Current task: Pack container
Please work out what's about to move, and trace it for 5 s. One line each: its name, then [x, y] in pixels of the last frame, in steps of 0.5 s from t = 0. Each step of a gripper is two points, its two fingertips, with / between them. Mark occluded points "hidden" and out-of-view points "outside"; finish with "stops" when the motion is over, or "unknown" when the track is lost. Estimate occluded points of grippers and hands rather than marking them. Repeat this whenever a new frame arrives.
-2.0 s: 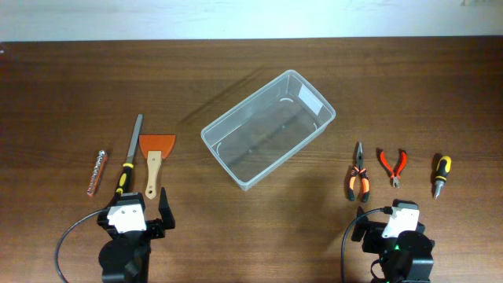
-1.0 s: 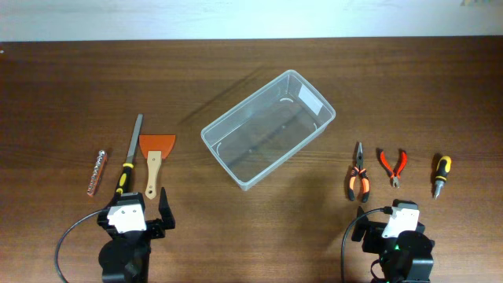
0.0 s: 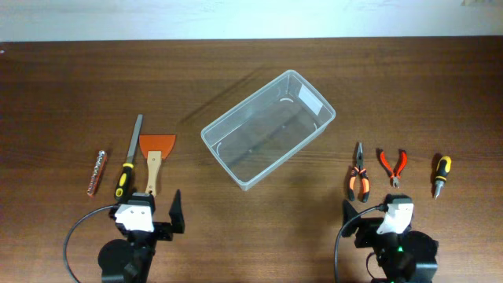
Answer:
clear plastic container: [268, 129] [268, 129] [268, 129] [268, 129] [270, 129] [275, 129] [282, 128] [284, 127] [279, 127] [270, 126] [263, 126]
robot's left gripper: [136, 189]/[177, 191] [133, 169]/[178, 176] [146, 125]/[186, 130] [233, 167]/[233, 167] [262, 190]/[262, 190] [254, 183]/[254, 183] [223, 164]/[223, 164] [205, 147]/[212, 150] [135, 134]/[168, 136] [105, 136]/[150, 133] [103, 131]/[148, 126]
robot's right gripper: [346, 202]/[383, 201] [340, 183]/[374, 177] [340, 113]/[374, 118] [319, 112]/[328, 115] [315, 126]/[315, 126] [316, 137]/[316, 137] [318, 153]/[318, 153] [330, 102]/[330, 102] [394, 111]/[394, 111] [357, 127]/[357, 127] [326, 120]/[326, 120]

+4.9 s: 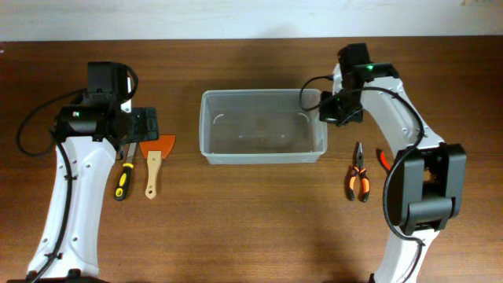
orange scraper with wooden handle: [156, 164] [156, 164] [156, 164] [156, 164] [154, 163] [156, 162] [155, 143] [201, 102] [244, 108] [246, 129] [240, 132]
robot's left gripper: [103, 130]/[148, 126] [116, 137]/[152, 140] [139, 151]/[169, 154] [145, 161]/[171, 164] [141, 162]/[162, 162] [151, 160]/[162, 162] [151, 160]/[162, 162] [167, 75]/[179, 81] [251, 98]/[253, 110] [252, 122]/[252, 132] [235, 110]/[242, 141]
robot's right gripper: [327, 119]/[327, 119] [384, 124]/[391, 127] [406, 129]/[433, 153] stops

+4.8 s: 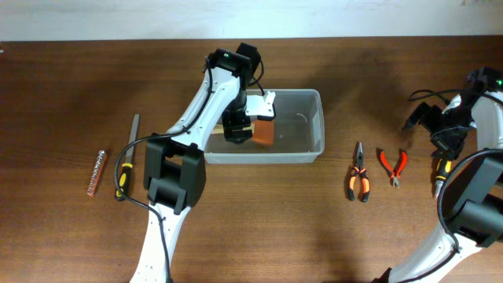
metal file with yellow-black handle: [127, 158] [127, 158] [127, 158] [127, 158] [127, 158] [128, 158] [138, 146] [167, 104] [197, 63] hidden hidden
robot's left gripper: [238, 112]/[242, 143] [213, 88]/[232, 125] [104, 139]/[144, 140] [115, 172]/[147, 169] [120, 175]/[151, 172] [125, 174]/[144, 172] [128, 172]/[137, 171] [132, 173]/[135, 173] [151, 82]/[155, 84] [240, 96]/[241, 101] [247, 104]/[247, 109]

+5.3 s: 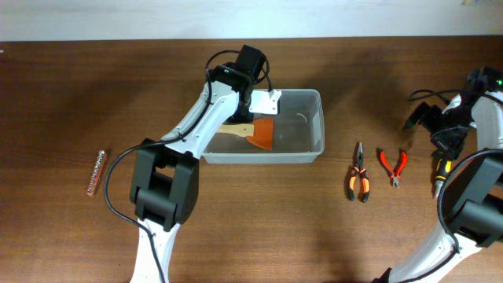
orange socket rail: [97, 173] [97, 173] [97, 173] [97, 173] [97, 173] [100, 174] [122, 166] [206, 116] hidden [286, 134] [286, 134]
robot's left gripper: [244, 106]/[244, 111] [227, 55]/[243, 93] [89, 127]/[133, 133] [84, 164]/[117, 162] [91, 164]/[118, 166] [107, 168]/[109, 168] [107, 154]/[110, 155] [201, 63]/[204, 66] [276, 102]/[277, 105] [297, 119]/[297, 122] [300, 106]/[299, 128]

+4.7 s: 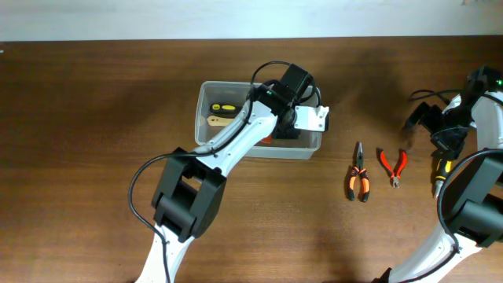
orange-black long-nose pliers: [359, 173] [359, 173] [359, 173] [359, 173] [359, 173] [359, 173] [359, 173] [359, 173] [359, 173] [362, 171] [370, 169]
robot's left gripper: [297, 117]/[296, 128] [295, 93]/[298, 121] [312, 36]/[332, 74] [237, 69]/[271, 89] [53, 86]/[100, 80] [6, 107]/[54, 93] stops
robot's right gripper: [404, 129]/[431, 153] [404, 129]/[431, 153] [404, 129]/[431, 153] [408, 119]/[434, 143] [381, 115]/[407, 126] [355, 148]/[388, 151] [357, 147]/[401, 149] [357, 168]/[394, 176] [358, 179]/[386, 186] [357, 182]/[383, 187] [369, 181]/[370, 181]

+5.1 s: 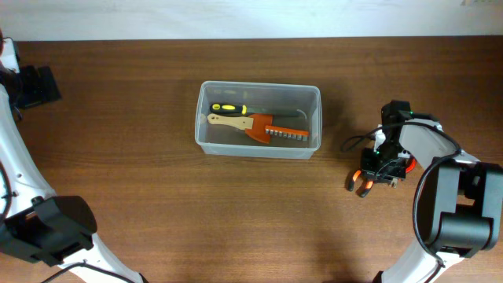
orange-black long-nose pliers: [370, 169] [378, 128] [317, 94] [277, 112] [272, 119] [277, 123] stops
robot's right gripper: [369, 181]/[370, 181] [378, 133]/[378, 133] [319, 99]/[320, 99] [282, 108]/[282, 108] [276, 111]/[276, 111] [288, 117]/[287, 107] [289, 103]/[299, 65] [369, 99]/[412, 103] [405, 133]/[437, 155] [380, 158]/[405, 169] [376, 166]/[393, 170]

